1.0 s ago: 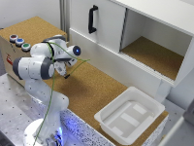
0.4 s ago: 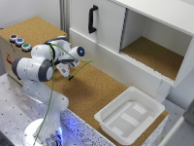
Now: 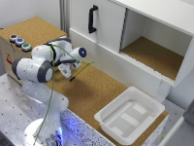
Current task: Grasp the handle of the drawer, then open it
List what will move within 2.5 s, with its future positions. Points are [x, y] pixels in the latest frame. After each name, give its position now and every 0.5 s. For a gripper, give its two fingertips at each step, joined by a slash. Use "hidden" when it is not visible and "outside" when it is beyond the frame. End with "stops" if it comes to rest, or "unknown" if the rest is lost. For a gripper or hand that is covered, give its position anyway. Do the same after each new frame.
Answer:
wooden drawer with handle: [47, 62] [47, 62] [49, 63] [50, 63] [51, 64] [52, 65]
gripper: [66, 62]/[64, 59] [67, 62]/[65, 60] [68, 63]/[66, 60] [70, 64]/[68, 61] [70, 64]/[68, 61] [73, 65]/[71, 63]

